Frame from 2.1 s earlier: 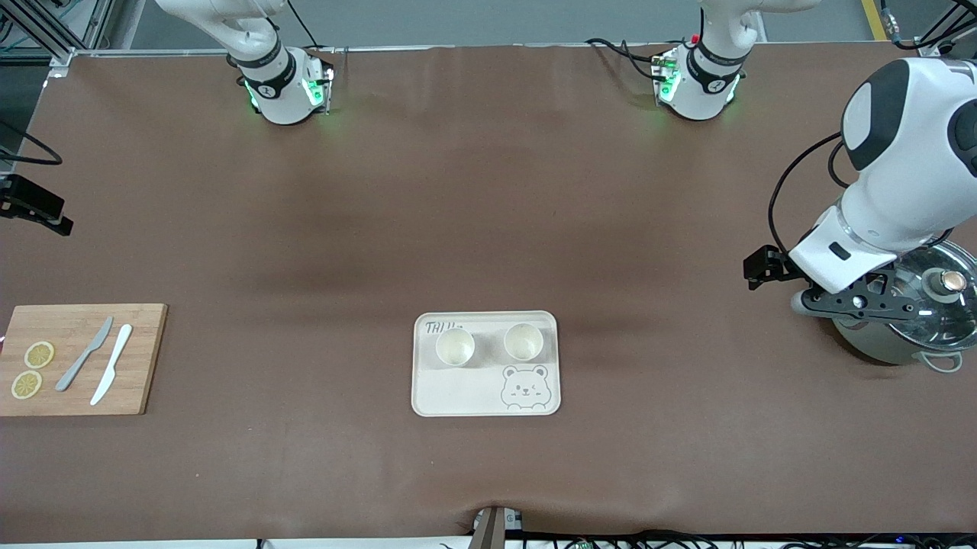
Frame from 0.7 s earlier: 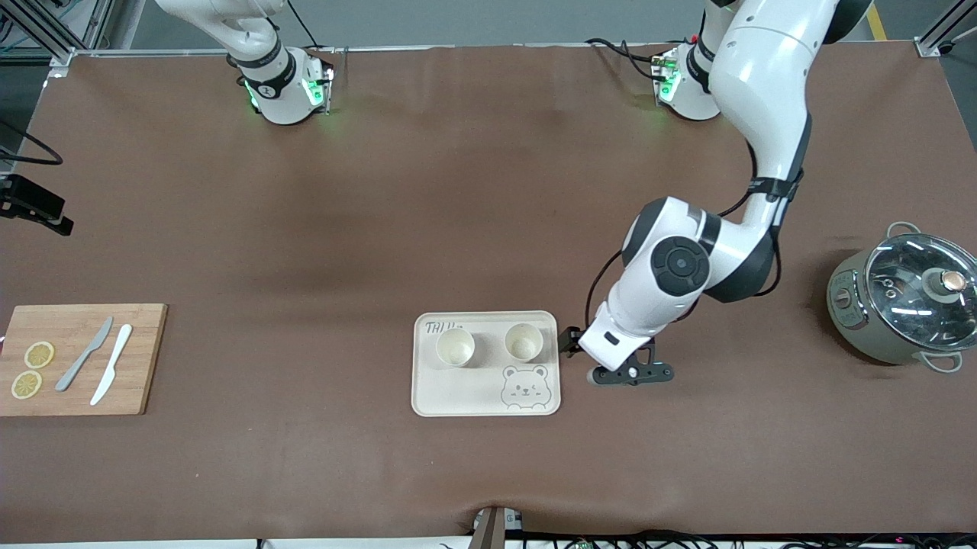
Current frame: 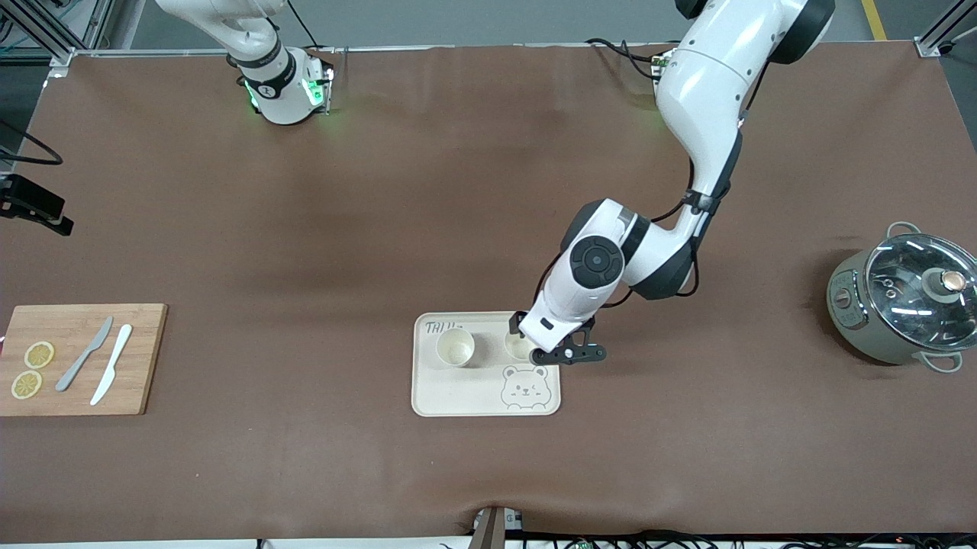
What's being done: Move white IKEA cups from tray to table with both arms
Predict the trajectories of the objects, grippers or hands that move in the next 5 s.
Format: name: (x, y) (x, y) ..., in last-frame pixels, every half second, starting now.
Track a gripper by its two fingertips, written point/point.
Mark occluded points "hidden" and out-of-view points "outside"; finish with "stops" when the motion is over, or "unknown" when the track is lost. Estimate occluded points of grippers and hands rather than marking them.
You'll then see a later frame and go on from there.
white cup: (524, 342) (524, 342) (524, 342) (524, 342) (535, 341) (592, 328) (671, 293) (705, 269) (704, 279) (699, 287) (699, 288)
robot's left gripper: (522, 334)/(564, 332) (518, 337)/(559, 335) (520, 341)/(561, 340) (526, 344)/(549, 341) (534, 345)/(535, 345) (612, 335)/(613, 334) (687, 296)/(689, 296) (721, 274)/(722, 275) (714, 289)/(716, 289) (707, 296)/(708, 297) (696, 295)/(719, 302)
robot's right gripper: outside/(68, 229) outside/(68, 229) outside/(68, 229) outside/(68, 229) (1, 231)/(70, 230) (2, 231)/(71, 230) (29, 252)/(97, 251) (130, 267)/(194, 263) (291, 295)/(346, 300) (365, 335)/(413, 339) (400, 342)/(444, 345)

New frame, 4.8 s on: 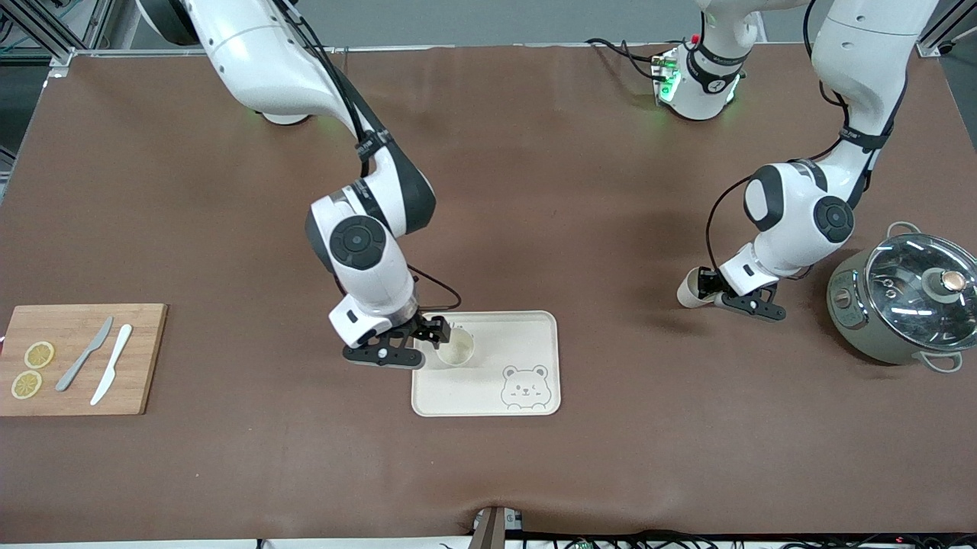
white cup: (455, 348) (455, 348) (455, 348) (455, 348) (455, 348) (431, 334) (390, 309) (332, 312) (261, 334) (189, 357) (198, 365)
robot's left gripper: (700, 297)/(711, 299) (700, 284)/(736, 296) (741, 308)/(785, 317) (698, 330)/(750, 332) (750, 275)/(812, 275) (794, 214)/(862, 218) (810, 215)/(872, 222) (776, 216)/(837, 226) (787, 218)/(848, 228) (790, 220)/(851, 230) (800, 228)/(863, 238)
robot's right gripper: (390, 341)/(435, 344) (408, 343)/(452, 345) (419, 345)/(461, 346) (425, 348)/(457, 349) (439, 350)/(441, 350) (439, 349)/(441, 349) (403, 318)/(405, 318) (263, 313)/(265, 313) (177, 333)/(179, 332) (171, 368)/(172, 367) (183, 382)/(185, 382)

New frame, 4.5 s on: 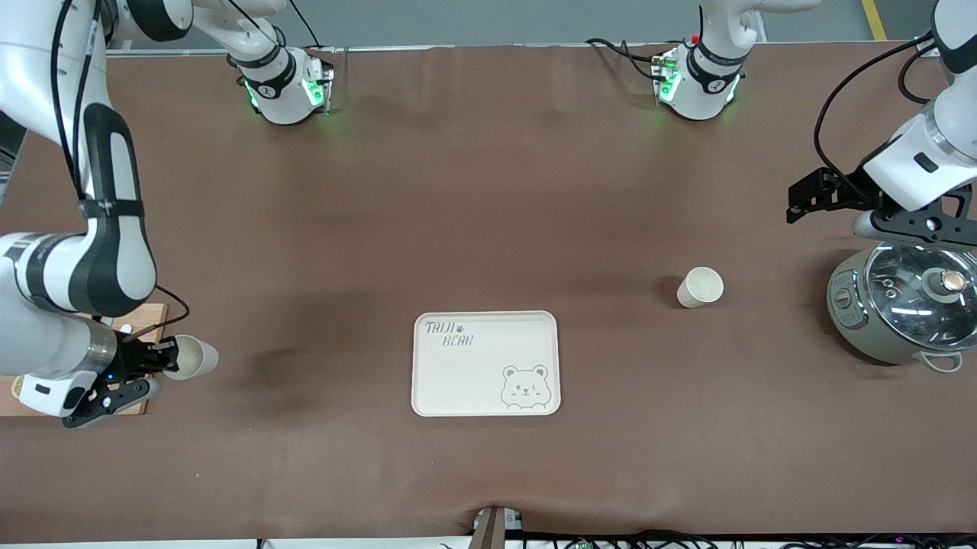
white cup: (189, 357) (198, 365) (206, 373) stops
robot's right gripper: (171, 368)/(172, 367) (183, 382)/(185, 382) (195, 386)/(197, 385) (195, 387)/(197, 387) (179, 396)/(203, 384) (119, 381)/(164, 358) (45, 329)/(102, 316) (31, 303)/(98, 294) (53, 298)/(117, 292) (63, 290)/(126, 285) (58, 289)/(121, 285)

